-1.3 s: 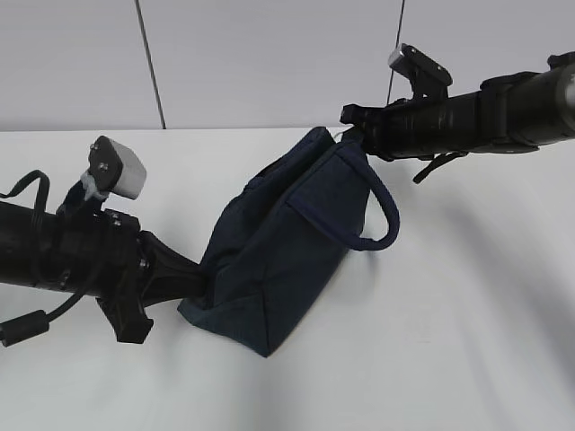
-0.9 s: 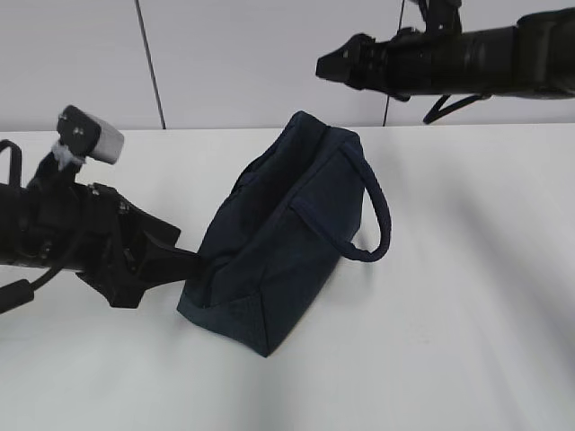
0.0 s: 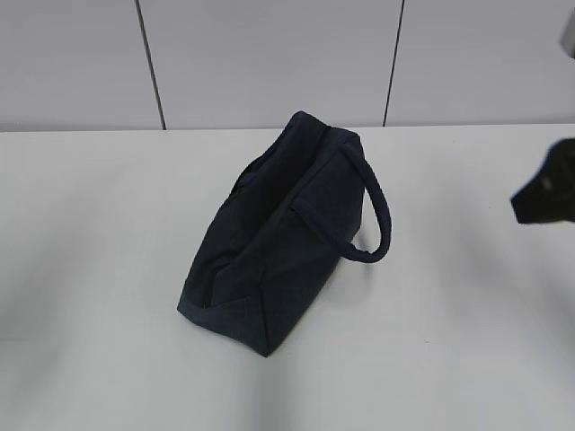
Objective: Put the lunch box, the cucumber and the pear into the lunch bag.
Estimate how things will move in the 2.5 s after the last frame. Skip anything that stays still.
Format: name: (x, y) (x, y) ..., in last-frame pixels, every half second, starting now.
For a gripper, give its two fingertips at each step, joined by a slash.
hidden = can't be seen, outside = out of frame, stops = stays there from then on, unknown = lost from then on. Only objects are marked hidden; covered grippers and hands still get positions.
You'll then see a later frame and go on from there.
robot's right gripper: (508, 203)/(553, 195) outside outside stops

